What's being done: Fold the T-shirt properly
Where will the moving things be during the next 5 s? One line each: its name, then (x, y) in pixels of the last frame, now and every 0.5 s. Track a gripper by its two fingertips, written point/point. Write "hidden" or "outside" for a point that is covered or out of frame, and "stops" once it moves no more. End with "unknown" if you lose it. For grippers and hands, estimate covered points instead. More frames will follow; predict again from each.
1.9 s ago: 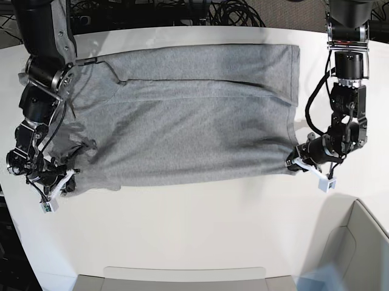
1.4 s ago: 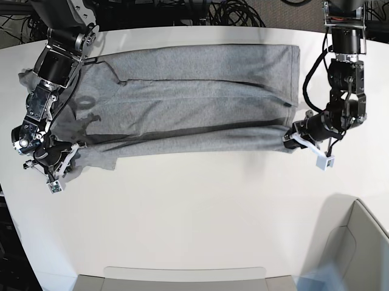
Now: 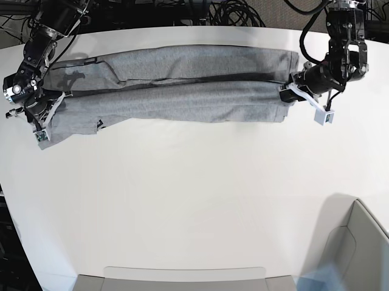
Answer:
grey T-shirt with black lettering: (165, 88) (161, 87) (161, 87) (161, 88) (157, 91) (170, 101) (205, 97) (191, 98) (179, 98) stops
robot's left gripper: (277, 93)/(276, 93) (282, 83)/(271, 82) (282, 87)/(267, 86) (289, 79)/(270, 76) (261, 69)/(251, 61) (288, 89)/(286, 89) (326, 90)/(324, 90) (285, 100)/(282, 99) (226, 95)/(223, 95) (216, 94)/(214, 94) (210, 96)/(200, 95)
robot's right gripper: (46, 117)/(45, 117) (54, 101)/(46, 103) (59, 106)/(46, 110) stops

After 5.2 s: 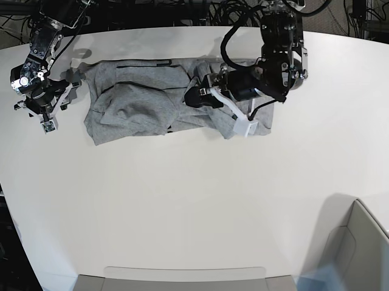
grey T-shirt with black lettering: (177, 98) (177, 98) (177, 98) (177, 98) (177, 99) (177, 99) (177, 99) (180, 99) (185, 100) (168, 103) (172, 103)
robot's left gripper: (192, 96)/(185, 95) (224, 98)/(223, 98) (215, 94)/(215, 94) (191, 107)/(191, 107) (195, 105)/(195, 105) (204, 93)/(203, 93) (206, 84)/(205, 84) (206, 86)/(206, 86) (206, 86)/(206, 86) (204, 86)/(204, 86) (238, 68)/(238, 68)
robot's right gripper: (61, 107)/(48, 110) (61, 107)/(48, 110) (61, 107)/(48, 110) (61, 110)/(48, 114) (92, 142)/(77, 146) (109, 125)/(91, 129) (101, 100)/(85, 102) (107, 104)/(92, 105) (140, 100)/(135, 101) (95, 116)/(92, 117) (119, 137)/(116, 139)

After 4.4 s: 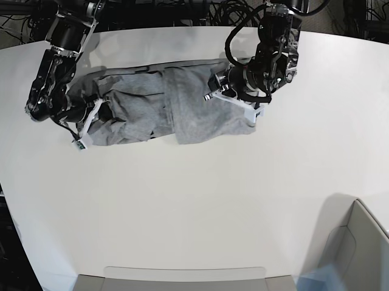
grey T-shirt with black lettering: (167, 103) (171, 103) (176, 103) (181, 104) (181, 104) (181, 105) (182, 110) (194, 120) (204, 130) (206, 138) (206, 140)
robot's left gripper: (205, 86)/(205, 86) (228, 73)/(228, 73) (252, 66)/(252, 66) (251, 67)/(251, 67) (251, 64)/(251, 64) (211, 97)/(210, 97) (179, 59)/(179, 59) (238, 127)/(238, 127) (195, 96)/(195, 96) (211, 93)/(211, 93) (215, 117)/(215, 117)
robot's right gripper: (108, 112)/(105, 113) (98, 143)/(95, 144) (168, 123)/(165, 126) (208, 106)/(192, 117) (201, 122)/(184, 134) (106, 133)/(106, 133) (119, 114)/(119, 114) (162, 80)/(162, 80) (99, 131)/(98, 131) (144, 106)/(144, 106) (100, 98)/(100, 98)

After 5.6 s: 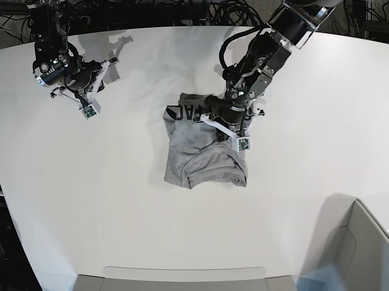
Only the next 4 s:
grey T-shirt with black lettering: (206, 141) (236, 155) (286, 158) (295, 153) (303, 149) stops
robot's left gripper: (208, 134)/(208, 134) (245, 130)/(245, 130) (308, 125)/(308, 125) (320, 164)/(320, 165) (299, 91)/(299, 91) (294, 19)/(293, 19) outside outside (258, 0)/(258, 0)
robot's right gripper: (98, 88)/(98, 88) (98, 89)/(98, 89) (98, 89)/(98, 89) (108, 118)/(107, 118) (107, 78)/(107, 79) (118, 24)/(118, 24) outside outside (90, 2)/(90, 2)

